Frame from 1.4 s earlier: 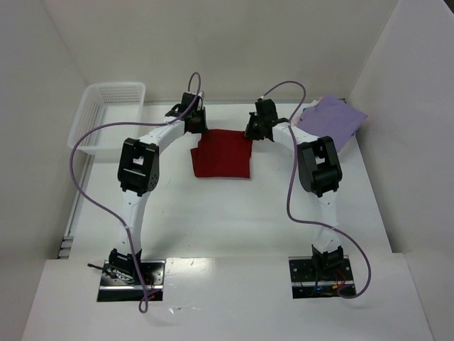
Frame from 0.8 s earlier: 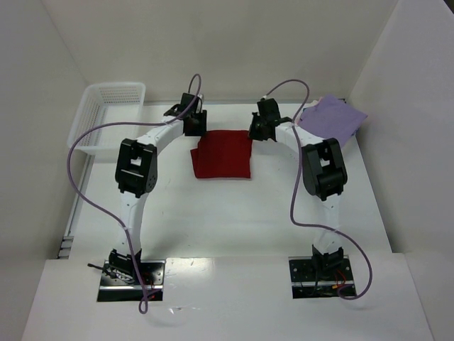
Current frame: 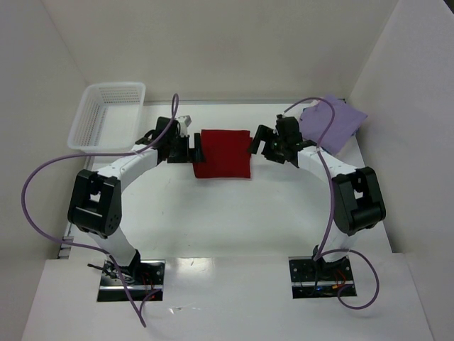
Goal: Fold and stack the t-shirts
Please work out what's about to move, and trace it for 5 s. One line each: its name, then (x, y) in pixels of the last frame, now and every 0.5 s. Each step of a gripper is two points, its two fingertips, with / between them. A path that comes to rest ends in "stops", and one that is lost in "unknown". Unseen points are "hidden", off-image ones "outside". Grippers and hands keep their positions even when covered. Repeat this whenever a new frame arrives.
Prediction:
red folded t-shirt: (223, 154) (223, 154) (223, 154) (223, 154) (223, 153) (234, 141) (266, 109) (298, 108) (314, 103) (326, 94) (327, 118)
robot's left gripper: (186, 160)/(205, 160) (188, 153)/(206, 151) (189, 149)/(207, 148) (188, 149)/(206, 147) (188, 147)/(206, 146) (181, 141)/(199, 140) (178, 143)/(197, 141) (181, 147)/(199, 145) stops
robot's right gripper: (248, 150)/(266, 157) (245, 154)/(262, 161) (239, 147)/(253, 154) (238, 147)/(249, 153) (243, 153)/(243, 153) (253, 133)/(253, 133) (284, 89)/(284, 89) (318, 104)/(318, 104) (332, 94)/(332, 94) (343, 94)/(343, 94) (349, 121)/(351, 123)

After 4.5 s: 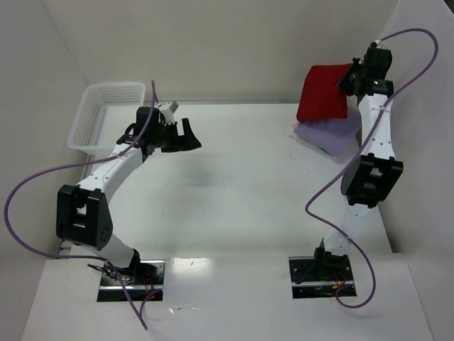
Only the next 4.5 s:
red folded t-shirt: (326, 92) (327, 117) (329, 120) stops
robot's left gripper: (183, 146)/(200, 145) (184, 147)/(201, 146) (185, 148)/(201, 146) (185, 146)/(202, 145) (178, 139)/(196, 139) (178, 143)/(196, 142) (177, 143)/(195, 142) (175, 142)/(193, 141) (153, 134)/(175, 136) (145, 147)/(168, 147)
robot's right gripper: (339, 84)/(339, 84) (344, 118)/(344, 118) (344, 114)/(360, 127) (335, 96)/(336, 97) (324, 116)/(324, 116) (332, 103)/(335, 105) (343, 114)/(345, 115) (335, 92)/(355, 104) (346, 98)/(368, 114) (340, 119)/(361, 135)

